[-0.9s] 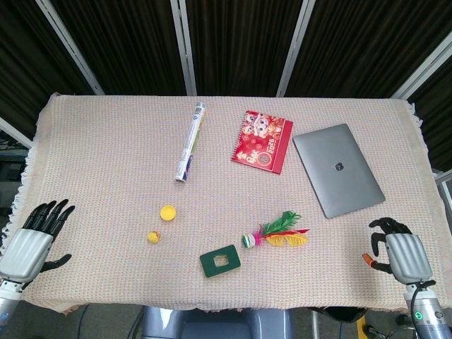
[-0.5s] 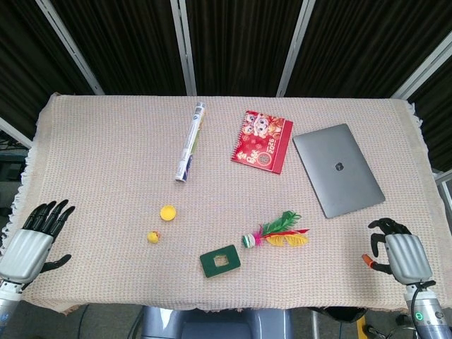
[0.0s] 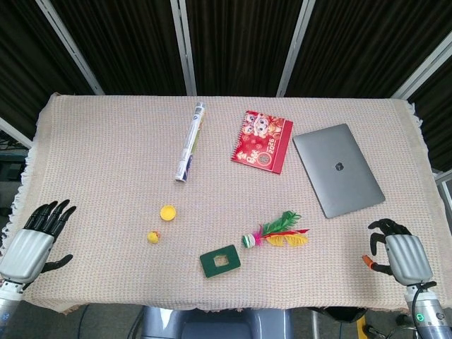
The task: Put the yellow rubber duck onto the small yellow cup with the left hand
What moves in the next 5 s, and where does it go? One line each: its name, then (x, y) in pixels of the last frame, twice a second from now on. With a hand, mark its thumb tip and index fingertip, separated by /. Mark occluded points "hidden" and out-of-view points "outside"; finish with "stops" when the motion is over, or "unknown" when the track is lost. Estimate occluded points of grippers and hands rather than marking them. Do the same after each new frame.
yellow rubber duck: (153, 237) (153, 237) (153, 237) (153, 237) (153, 237) (153, 237) (151, 233) (144, 210) (156, 210) (161, 213) (165, 213)
left hand: (72, 256)/(76, 207) (79, 241)/(83, 194) (115, 240)/(124, 202) (140, 246)/(150, 218) (149, 247)/(156, 225) (155, 244)/(158, 230) (153, 240)/(155, 227) (147, 217)/(147, 203) (159, 216)/(160, 203) (162, 220)/(164, 203) (164, 220)/(169, 197)

